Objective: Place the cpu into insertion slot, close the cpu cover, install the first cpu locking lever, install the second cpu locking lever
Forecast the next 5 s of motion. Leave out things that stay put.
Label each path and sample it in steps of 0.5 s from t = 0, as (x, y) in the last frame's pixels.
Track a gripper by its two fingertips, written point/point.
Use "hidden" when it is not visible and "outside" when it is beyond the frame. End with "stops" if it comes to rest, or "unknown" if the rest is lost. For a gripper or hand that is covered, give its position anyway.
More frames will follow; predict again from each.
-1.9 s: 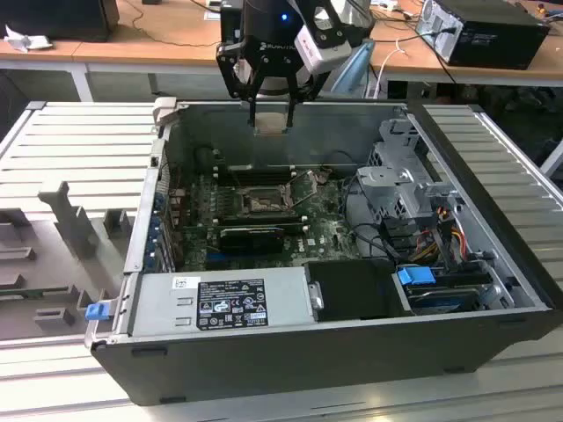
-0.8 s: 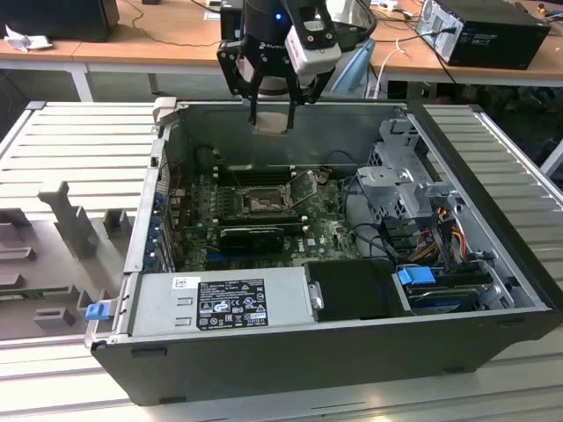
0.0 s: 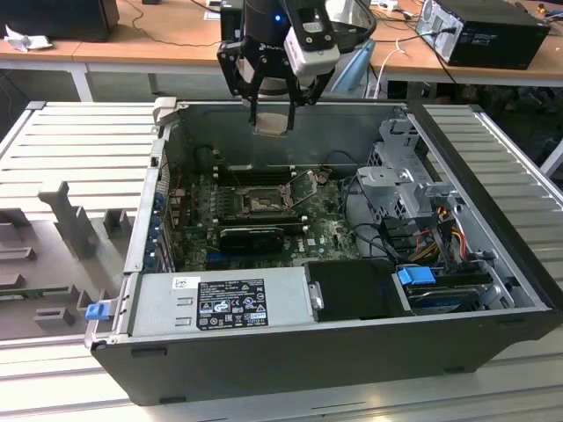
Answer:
gripper: (288, 137)/(256, 133) (289, 138)/(257, 133) (289, 138)/(257, 133) (290, 139)/(258, 132) (290, 140)/(259, 132) (290, 141)/(261, 132) (291, 144)/(263, 133) (291, 146)/(265, 133) stops

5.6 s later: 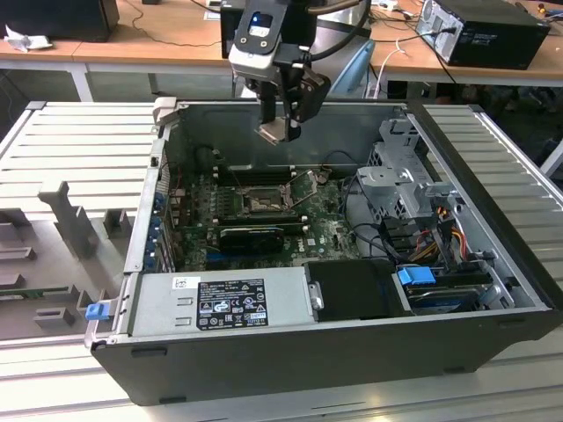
silver square CPU: (276, 131) (277, 131) (277, 132) (277, 132) (278, 133) (278, 133) (279, 134) (279, 136) (280, 139) (281, 145) (281, 147)
gripper: (291, 150)/(270, 134) (291, 151)/(271, 134) (290, 152)/(273, 135) (290, 153)/(274, 135) (289, 154)/(275, 136) (289, 154)/(276, 136) (288, 155)/(277, 136) (288, 156)/(278, 137) (286, 163)/(280, 143) (285, 167)/(281, 147) (285, 168)/(281, 149)

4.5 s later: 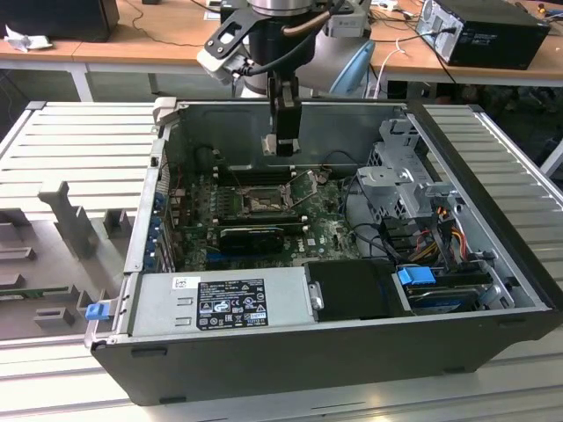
silver square CPU: (281, 145) (281, 147) (280, 148) (280, 150) (280, 153) (280, 155) (279, 160) (279, 162) (278, 165) (278, 168) (277, 176)
gripper: (285, 167)/(281, 147) (285, 168)/(281, 149) (284, 170)/(281, 150) (284, 172)/(281, 152) (283, 175)/(281, 155) (283, 177)/(281, 157) (283, 183)/(280, 163) (283, 185)/(280, 166) (282, 188)/(279, 168) (282, 190)/(279, 171) (281, 199)/(278, 179)

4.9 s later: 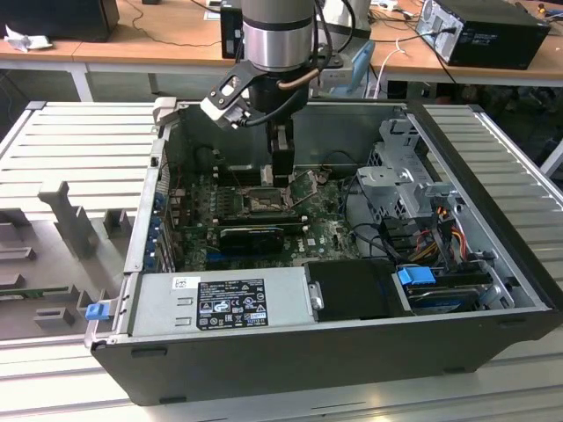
silver square CPU: (277, 175) (277, 179) (277, 183) (276, 185) (275, 187) (274, 189) (270, 192) (267, 195) (266, 197) stops
metal CPU socket cover: (301, 188) (301, 188) (301, 188) (301, 188) (301, 188) (301, 188) (301, 188) (301, 188) (301, 188) (301, 188) (283, 194)
gripper: (282, 198)/(279, 178) (281, 203)/(278, 184) (280, 207)/(277, 187) (278, 213)/(276, 194) (278, 214)/(275, 195) (275, 211)/(273, 192) (271, 214)/(268, 195) (268, 215)/(265, 197) (267, 219)/(265, 201) stops

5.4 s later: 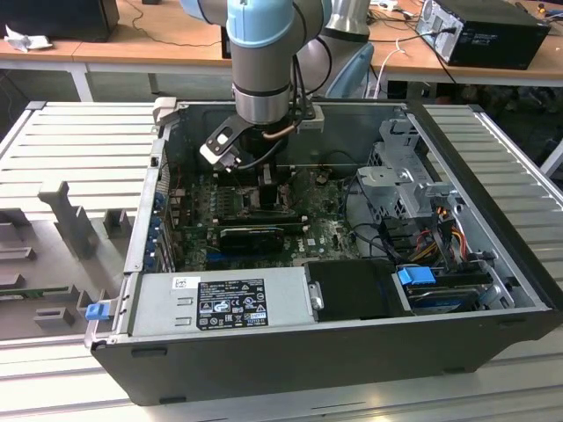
gripper: (267, 222)/(264, 203) (267, 222)/(264, 201) (267, 223)/(264, 202) (267, 223)/(264, 203) (268, 219)/(265, 199) (267, 212)/(266, 205) (266, 208)/(266, 208) (266, 206)/(266, 206) stops

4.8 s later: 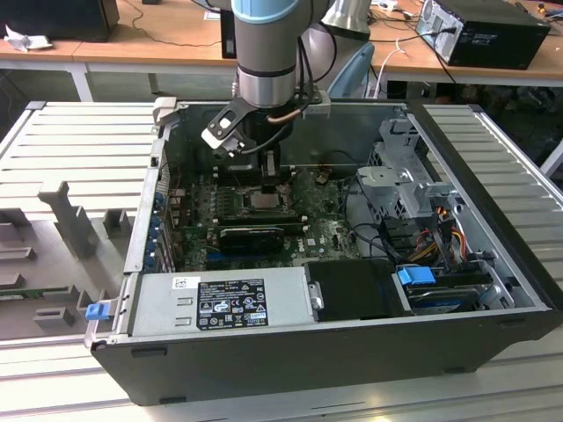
gripper: (269, 204)/(269, 203) (269, 197)/(269, 197) (280, 194)/(280, 193) (282, 179)/(282, 178) (298, 174)/(298, 174) (309, 173)/(309, 173) (321, 177)/(321, 177) (323, 183)/(323, 182) (321, 188)/(321, 188) (318, 189)/(318, 189) (316, 189)/(316, 189)

